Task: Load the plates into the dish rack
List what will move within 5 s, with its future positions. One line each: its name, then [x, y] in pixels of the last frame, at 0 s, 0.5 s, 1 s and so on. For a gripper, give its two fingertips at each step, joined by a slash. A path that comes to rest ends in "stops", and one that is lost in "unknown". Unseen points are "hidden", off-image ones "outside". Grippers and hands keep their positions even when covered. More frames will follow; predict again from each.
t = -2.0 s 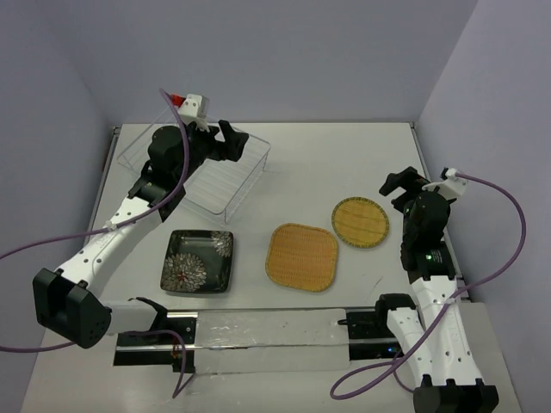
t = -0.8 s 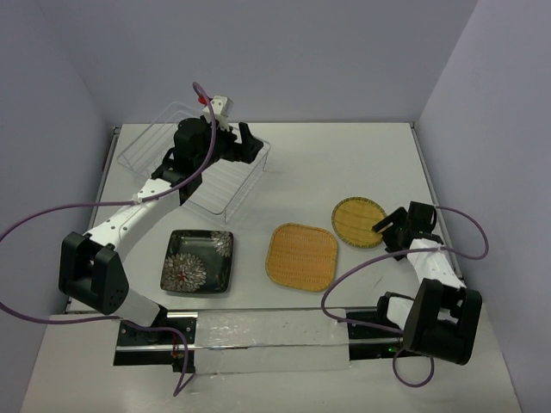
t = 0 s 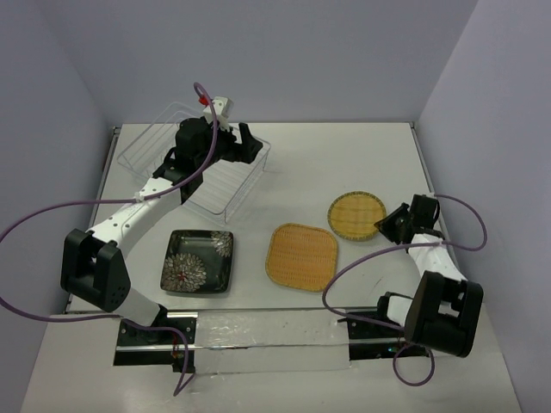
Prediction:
round yellow woven plate: [356, 216] [354, 184] [331, 180] [310, 173] [296, 157] [273, 134] [240, 110] [204, 123] [185, 138] [182, 140] [183, 142]
robot's left gripper: [237, 137]/[261, 143] [234, 139]/[260, 145] [250, 132]/[272, 142] [274, 143]/[285, 159] [283, 156]/[284, 161] [264, 140]/[264, 140] [216, 107]/[216, 107] [182, 122]/[182, 122] [172, 122]/[172, 122] [174, 128]/[174, 128] [174, 130]/[174, 130]
robot's right gripper: [377, 224]/[379, 227] [376, 186]/[376, 186] [356, 179]/[356, 179] [337, 169]/[337, 169] [332, 154]/[332, 154] [332, 143]/[346, 137] [339, 132]/[358, 129] [323, 138]/[341, 128] [317, 137]/[336, 128] [313, 133]/[333, 128] [312, 132]/[332, 128]

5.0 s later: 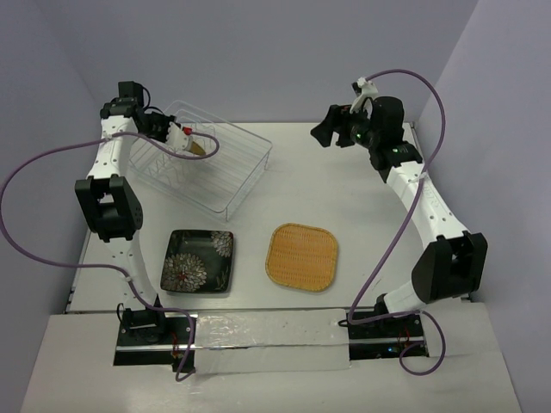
square orange woven plate: [301, 257] [301, 257] [301, 257] [301, 257] [301, 257] [297, 256] [296, 250] [307, 218] [312, 207] [306, 210] [292, 213]
robot's left gripper: [174, 130]/[174, 130] [183, 114]/[180, 127] [185, 93]/[194, 119] [174, 44]/[194, 52] [219, 116]/[238, 117] [225, 124]/[245, 127] [241, 132]/[260, 141] [290, 166]/[303, 190] [315, 182]/[328, 211] [290, 138]/[295, 173] [300, 171]/[290, 203]
robot's right gripper: [311, 131]/[332, 128] [309, 127]/[330, 124] [312, 132]/[336, 130] [325, 193]/[349, 201] [320, 243]/[341, 257] [320, 250]/[327, 255] [325, 244]/[327, 246] [330, 207]/[332, 209] [333, 195]/[335, 196] [324, 199]/[326, 198] [307, 195]/[308, 194]

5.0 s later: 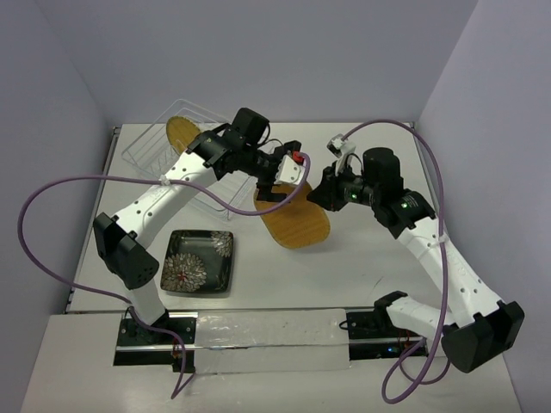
square orange woven plate: [292, 213] [300, 216] [294, 195] [249, 147] [188, 152] [173, 155] [180, 156] [184, 157] stops
robot's left gripper: [300, 169]/[290, 202] [297, 193]/[296, 194] [291, 180]/[290, 182] [229, 127]/[229, 130] [175, 141]/[174, 143] [162, 143]/[162, 145] [170, 141]/[169, 143] [180, 143]/[180, 145] [181, 135]/[181, 137] stops
robot's right gripper: [308, 196]/[309, 195] [301, 196]/[303, 194] [304, 192]/[320, 177] [321, 175]/[344, 156] [312, 159]/[337, 148] [301, 142]/[326, 133] [301, 140]/[326, 131] [299, 136]/[325, 128] [285, 147]/[305, 133] [266, 158]/[282, 140] [246, 154]/[263, 140]

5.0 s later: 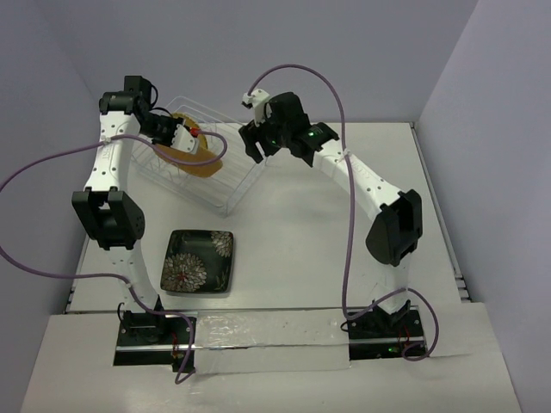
square orange woven plate: [189, 157] [186, 154] [184, 151] [183, 151] [184, 151] [181, 146] [172, 132] [169, 147] [165, 148] stops
robot's left gripper: [184, 138]/[184, 140] [181, 137]/[181, 138] [180, 137]/[179, 139] [178, 117]/[173, 145] [159, 88]/[168, 119] [138, 77]/[163, 107] [117, 72]/[152, 90] [112, 78]/[147, 89] [110, 82]/[144, 90] [112, 86]/[145, 92] [112, 92]/[141, 89]
robot's right gripper: [247, 153]/[263, 138] [215, 165]/[228, 147] [204, 158]/[210, 150] [202, 148]/[202, 148] [198, 149]/[199, 148] [194, 142]/[196, 141] [186, 132]/[188, 130] [183, 143]/[184, 141] [172, 143]/[181, 134] [165, 149]/[183, 130] [184, 152]/[207, 133]

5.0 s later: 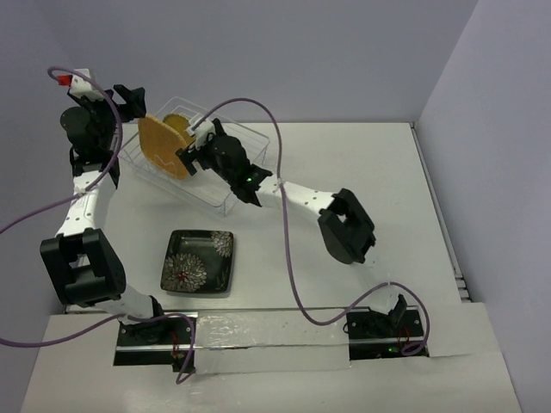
black floral square plate: [197, 262] [197, 262] [197, 262] [197, 262] [197, 261] [198, 257] [204, 245] [237, 219] [255, 199] stops
robot's left gripper: [112, 91]/[141, 88] [130, 162]/[151, 144] [150, 246]/[165, 223] [155, 259]/[169, 235] [164, 255]/[177, 232] [167, 250]/[180, 227] [164, 250]/[180, 229] [174, 198]/[193, 186] [215, 176]/[236, 190] [230, 159]/[244, 187] [248, 164]/[249, 182]
robot's right gripper: [182, 153]/[205, 134] [221, 171]/[246, 157] [222, 233]/[243, 222] [222, 256]/[241, 251] [216, 266]/[228, 265] [221, 261]/[226, 262] [224, 248]/[224, 248] [259, 210]/[259, 209] [273, 185]/[273, 185] [281, 183]/[281, 183] [281, 182]/[281, 182]

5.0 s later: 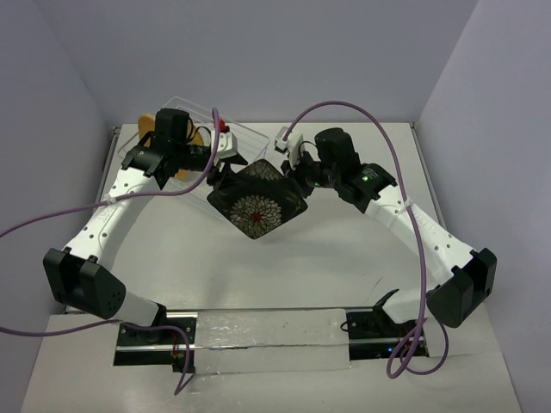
black floral square plate: [257, 199] [257, 188] [215, 160] [165, 141] [150, 155] [148, 148] [150, 144] [158, 149] [159, 146] [156, 141] [156, 141]
robot's left gripper: [248, 164]/[249, 182] [248, 172]/[248, 173] [210, 147]/[211, 149] [159, 123]/[159, 125] [148, 141]/[148, 142] [146, 138]/[145, 139] [152, 129]/[151, 131] [161, 134]/[160, 136] [159, 133]/[158, 134] [153, 131]/[153, 133] [153, 140]/[153, 142]
robot's right gripper: [281, 182]/[281, 182] [281, 176]/[282, 175] [272, 162]/[280, 147] [275, 152]/[285, 138] [275, 142]/[288, 131] [271, 132]/[285, 123] [264, 123]/[278, 115] [263, 119]/[276, 112] [258, 115]/[272, 109] [255, 114]/[268, 108] [252, 116]/[265, 111]

